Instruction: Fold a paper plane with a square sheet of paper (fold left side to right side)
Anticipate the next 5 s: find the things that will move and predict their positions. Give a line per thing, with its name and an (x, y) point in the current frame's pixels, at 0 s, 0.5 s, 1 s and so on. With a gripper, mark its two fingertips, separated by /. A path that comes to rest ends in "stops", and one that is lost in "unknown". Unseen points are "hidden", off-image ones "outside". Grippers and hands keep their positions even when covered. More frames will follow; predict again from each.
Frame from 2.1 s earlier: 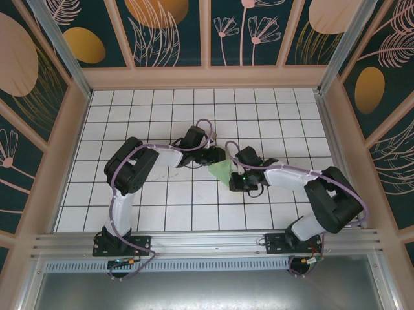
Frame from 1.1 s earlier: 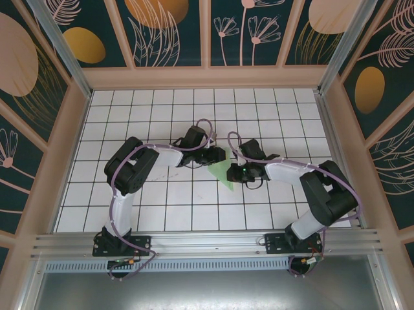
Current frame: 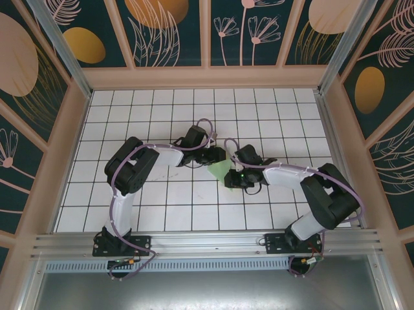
robot's left gripper: (221, 159)/(226, 158) (221, 159)/(226, 158) (214, 154)/(220, 152) (221, 160)/(225, 159) (222, 166)/(226, 165) (224, 165)/(228, 164) stops

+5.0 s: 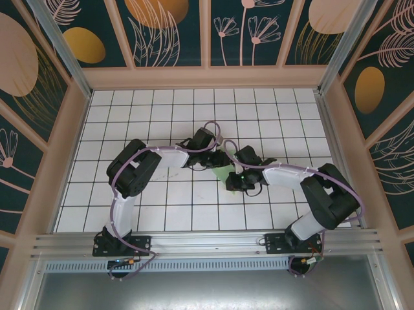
robot's left gripper: (224, 163)/(229, 162) (224, 163)/(229, 162) (224, 163)/(229, 162) (224, 163)/(229, 162) (224, 163)/(229, 162) (222, 161)/(228, 160) (222, 160)/(227, 160) (222, 160)/(228, 159) (224, 150)/(228, 149) (234, 164)/(236, 164) (232, 165)/(234, 164)
robot's right gripper: (228, 187)/(231, 187) (230, 188)/(232, 188) (232, 188)/(233, 188) (232, 183)/(233, 183) (234, 183)/(234, 183) (237, 181)/(238, 181) (227, 176)/(227, 177) (232, 179)/(232, 180) stops

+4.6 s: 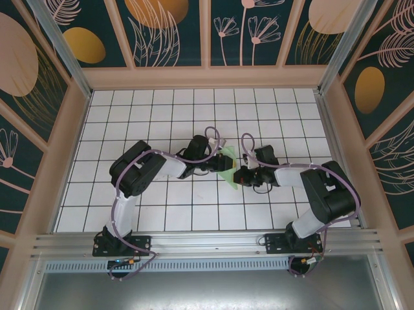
robot's left gripper: (233, 165)/(235, 165) (232, 164)/(234, 164) (231, 157)/(233, 157) (228, 149)/(230, 149) (217, 137)/(220, 136) (201, 127)/(207, 126) (218, 158)/(223, 156) (226, 154)/(231, 152) (227, 153)/(233, 151) (233, 153)/(237, 151) (233, 155)/(239, 154)
robot's right gripper: (233, 180)/(234, 180) (233, 180)/(234, 180) (234, 180)/(234, 180) (234, 180)/(234, 180) (234, 180)/(234, 180) (235, 160)/(239, 160) (239, 150)/(246, 152) (243, 149)/(253, 151) (246, 149)/(256, 153) (245, 152)/(255, 156) (245, 153)/(255, 157)

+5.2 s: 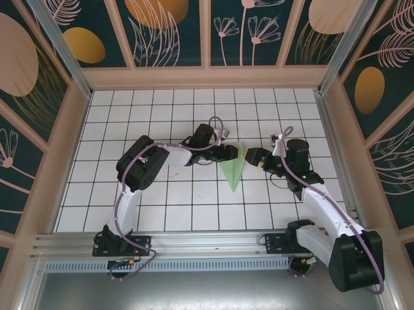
light green folded paper: (233, 163) (225, 147) (217, 130) (214, 114) (216, 110) (217, 111) (219, 111) (225, 126) (226, 149) (225, 154) (225, 154)
robot's left gripper: (233, 157)/(239, 155) (240, 157)/(242, 157) (227, 135)/(227, 135) (209, 100)/(210, 100) (212, 101)/(212, 101) (212, 102)/(212, 102) (195, 108)/(203, 107) (157, 114)/(170, 115) (153, 119)/(165, 119) (173, 129)/(184, 127) (214, 160)/(224, 156)
robot's right gripper: (245, 153)/(255, 157) (244, 153)/(255, 158) (243, 152)/(255, 158) (222, 148)/(229, 150) (217, 134)/(220, 134) (218, 135)/(219, 135) (222, 137)/(224, 137) (230, 144)/(233, 143) (230, 170)/(236, 164) (216, 177)/(235, 167) (246, 147)/(266, 152)

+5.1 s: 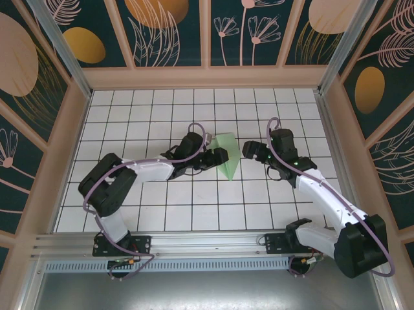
light green folded paper: (225, 154) (227, 154) (227, 150) (227, 147) (222, 152) (223, 157) (223, 161) (223, 165) (221, 167) stops
robot's left gripper: (217, 161)/(228, 157) (225, 164)/(235, 159) (228, 161)/(232, 159) (225, 158)/(226, 158) (216, 165)/(217, 165) (218, 169)/(218, 169) (218, 172)/(219, 172) (216, 177)/(219, 176) (207, 170)/(215, 170) (209, 170)/(214, 170) (207, 173)/(212, 173)
robot's right gripper: (247, 147)/(267, 152) (251, 150)/(270, 155) (252, 152)/(270, 157) (249, 151)/(265, 156) (237, 156)/(246, 159) (227, 159)/(234, 161) (229, 159)/(231, 159) (232, 163)/(232, 163) (230, 163)/(230, 163) (226, 164)/(226, 164) (223, 164)/(225, 164)

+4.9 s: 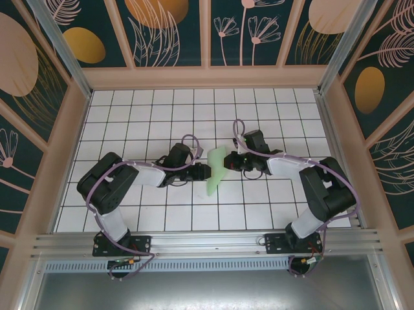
robot's left gripper: (207, 174)/(212, 173) (207, 174)/(212, 173) (203, 169)/(210, 169) (210, 173)/(219, 177) (217, 178)/(229, 185) (212, 181)/(222, 186) (211, 182)/(218, 186) (213, 183)/(216, 185) (217, 180)/(217, 180) (212, 177)/(213, 177) (216, 177)/(216, 177)
robot's right gripper: (224, 164)/(224, 164) (223, 157)/(229, 159) (223, 161)/(224, 161) (223, 161)/(224, 161) (222, 161)/(222, 161) (221, 163)/(221, 163) (220, 162)/(220, 162) (219, 161)/(221, 161) (225, 144)/(235, 147) (230, 151)/(243, 158) (213, 149)/(226, 156)

